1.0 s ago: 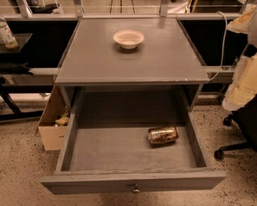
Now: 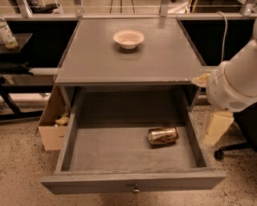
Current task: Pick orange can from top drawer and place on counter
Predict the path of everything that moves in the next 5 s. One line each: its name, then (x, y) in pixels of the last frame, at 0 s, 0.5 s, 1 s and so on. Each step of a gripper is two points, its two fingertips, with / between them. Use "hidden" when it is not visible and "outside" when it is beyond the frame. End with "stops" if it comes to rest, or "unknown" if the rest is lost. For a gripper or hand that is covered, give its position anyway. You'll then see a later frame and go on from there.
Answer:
orange can: (163, 136) (163, 136) (163, 136) (163, 136) (163, 136) (163, 136) (163, 136) (163, 137) (163, 139) (162, 129) (159, 115)
robot gripper with tan fingers: (192, 81)/(206, 146) (183, 102)/(196, 161) (176, 101)/(190, 155) (168, 102)/(181, 149) (161, 107)/(175, 150) (159, 114)/(172, 154) (159, 120)/(170, 155) (159, 126)/(167, 154) (159, 130)/(164, 149) (160, 118)/(164, 139) (157, 105)/(161, 127)

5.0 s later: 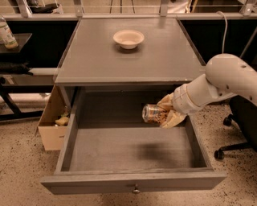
orange can: (159, 115) (157, 107) (150, 89) (149, 77) (147, 71) (146, 58) (149, 50) (152, 50) (155, 52) (154, 54) (151, 57)
robot gripper with tan fingers: (157, 105)/(161, 127) (155, 96)/(158, 119) (148, 78)/(151, 100) (148, 66)/(149, 89) (146, 60)/(147, 82) (147, 49)/(146, 70) (151, 42)/(146, 62) (154, 43)/(149, 62) (156, 45)/(151, 63) (157, 45)/(149, 66) (158, 44)/(145, 71)

